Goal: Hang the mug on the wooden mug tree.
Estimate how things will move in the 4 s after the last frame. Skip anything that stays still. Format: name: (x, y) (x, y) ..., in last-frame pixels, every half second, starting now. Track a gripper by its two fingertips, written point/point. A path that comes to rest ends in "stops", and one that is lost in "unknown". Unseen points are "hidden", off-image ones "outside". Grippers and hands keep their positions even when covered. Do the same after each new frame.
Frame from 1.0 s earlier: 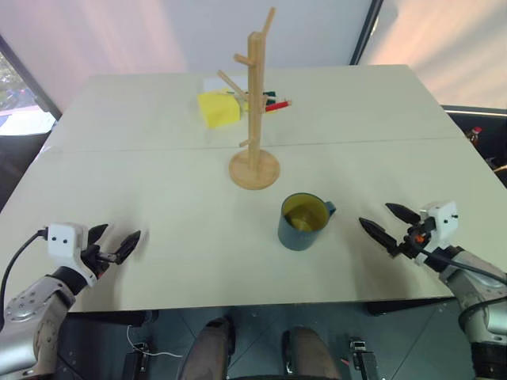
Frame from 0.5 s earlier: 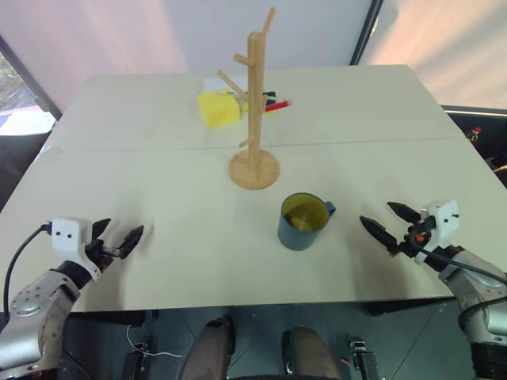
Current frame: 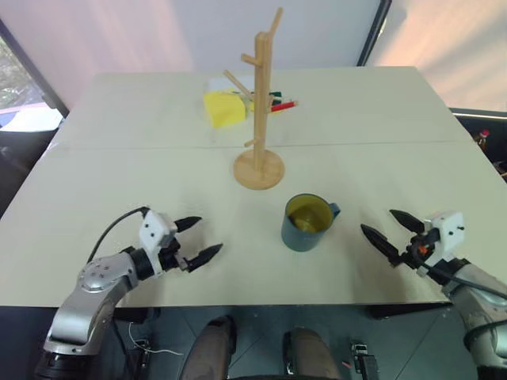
blue-grey mug with yellow-green interior: (306, 222) (303, 221) (300, 220) (296, 219) (301, 218) (301, 192) (288, 144) (276, 127) (269, 129)
left gripper: (202, 218)/(223, 244) (214, 221)/(233, 249) (216, 221)/(235, 251) (218, 222)/(237, 252) (212, 217)/(232, 245) (206, 203)/(228, 229) (209, 192)/(232, 219) (210, 185)/(234, 213) (208, 177)/(233, 203)
right gripper: (360, 224)/(389, 210) (344, 227)/(371, 210) (329, 223)/(355, 204) (315, 219)/(339, 199) (323, 206)/(327, 203) (323, 174)/(326, 169) (307, 121)/(310, 116) (291, 102)/(293, 97) (280, 103)/(283, 99)

